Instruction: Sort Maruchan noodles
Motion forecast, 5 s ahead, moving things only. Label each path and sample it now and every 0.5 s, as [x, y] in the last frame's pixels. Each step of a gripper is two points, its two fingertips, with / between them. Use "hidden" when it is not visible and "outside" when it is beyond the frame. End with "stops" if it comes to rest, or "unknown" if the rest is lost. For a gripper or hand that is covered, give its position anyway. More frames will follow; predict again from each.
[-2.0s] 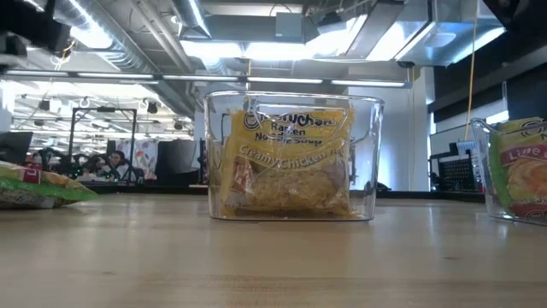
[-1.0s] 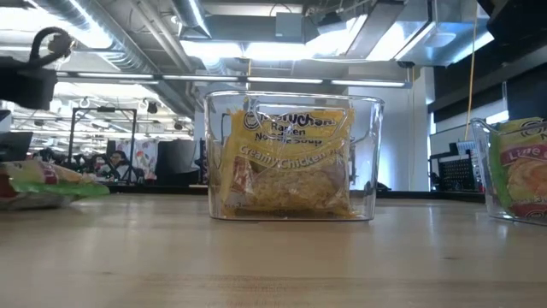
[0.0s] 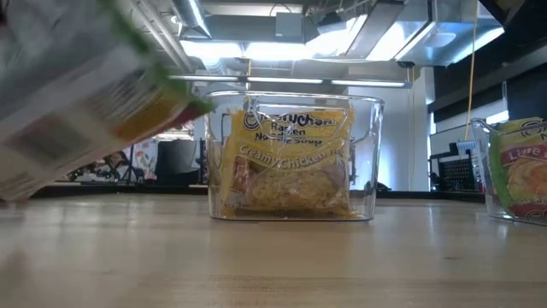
green and pink lime chili shrimp ramen packet: [73, 90] [127, 90] [188, 73] [188, 64] [273, 42] [362, 38] [389, 28] hidden hidden hidden hidden
robot's left gripper: [1, 16]/[0, 16] outside outside outside outside outside outside outside outside stops
robot's right gripper: outside outside outside/[298, 6] outside outside outside outside outside outside stops

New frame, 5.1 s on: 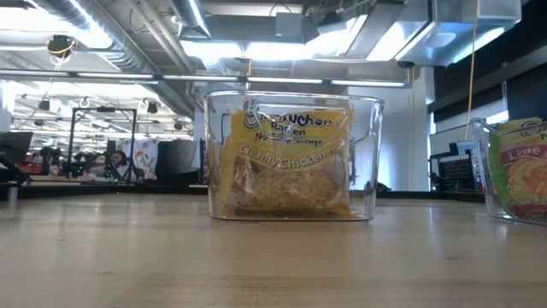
green and pink lime chili shrimp ramen packet: hidden hidden [369, 133] [276, 163] [288, 209] [291, 224] [345, 235] [383, 231] [373, 210] [359, 188] [350, 171]
clear plastic bin: [293, 157] [293, 157] [293, 157] hidden [293, 157] [303, 157] [309, 157] stops
yellow creamy chicken ramen packet: [288, 163] [288, 163] [288, 163] hidden [288, 163] [295, 163] [300, 163] stops
robot's left gripper: outside outside outside outside [220, 142]/[219, 141] [282, 239]/[282, 239] [280, 180]/[280, 179] [277, 149]/[278, 148] [268, 180]/[268, 180] [248, 216]/[248, 215] [231, 183]/[231, 182]
robot's right gripper: outside outside outside outside outside outside outside/[510, 144] outside outside/[495, 164] [462, 224]/[391, 150] [402, 182]/[388, 167]

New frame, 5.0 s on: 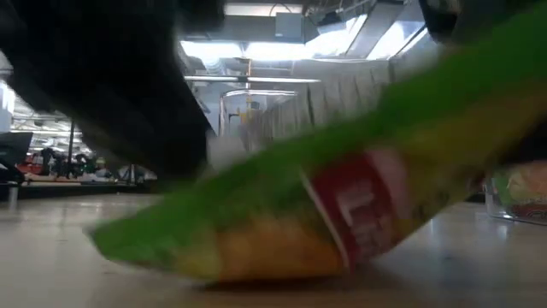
green and pink lime chili shrimp ramen packet: [350, 171] [359, 38] [526, 9] [538, 51] hidden hidden hidden [541, 154] stops
robot's left gripper: [231, 183]/[231, 182] outside outside outside outside outside outside outside outside outside outside
robot's right gripper: [402, 182]/[388, 167] outside outside outside outside outside outside outside outside outside outside

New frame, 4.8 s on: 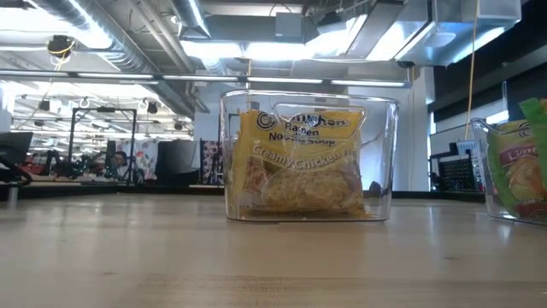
green and pink lime chili shrimp ramen packet: hidden hidden hidden hidden hidden hidden hidden hidden [9, 198] [21, 204] [90, 222]
robot's left gripper: outside outside outside outside outside outside outside outside outside outside [92, 21]/outside
robot's right gripper: outside outside outside/[487, 1] outside/[478, 3] outside/[475, 3] outside outside outside outside outside outside

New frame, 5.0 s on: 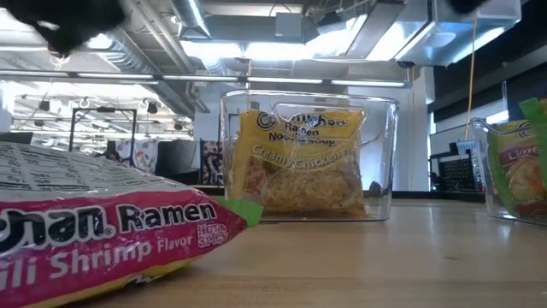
green and pink lime chili shrimp ramen packet: [90, 222] [90, 222] [109, 222] [129, 222] [122, 212] [107, 162] [135, 101] [234, 104] [319, 136] [319, 150] [321, 151]
robot's left gripper: [92, 21]/outside outside outside [14, 246]/outside [35, 234]/outside outside outside outside [67, 4]/outside [195, 80]/outside [259, 140]/[278, 108]
robot's right gripper: outside outside/[321, 65] [196, 200]/[178, 135] [247, 260]/[196, 173] [221, 237]/[194, 187] [184, 166]/[183, 164] [226, 47]/[226, 47] outside [317, 81]/[317, 81] [312, 76]/[312, 76] [308, 63]/[308, 63]

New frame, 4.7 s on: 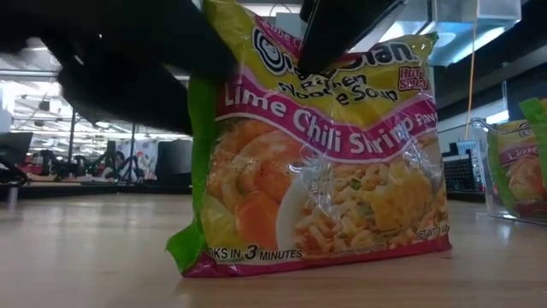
green and pink lime chili shrimp ramen packet: [318, 150] [323, 151] [328, 153] [330, 150] [320, 128] hidden hidden hidden hidden hidden hidden
robot's left gripper: [215, 118]/[222, 56] [266, 133]/[276, 115] [267, 128]/[271, 119] [263, 123]/[267, 112] [230, 65]/[222, 13] outside outside outside outside outside outside
robot's right gripper: [309, 75]/[309, 75] [337, 49]/[330, 59] [349, 94]/[313, 132] [338, 163]/[321, 169] [334, 155]/[321, 160] outside outside outside outside outside outside

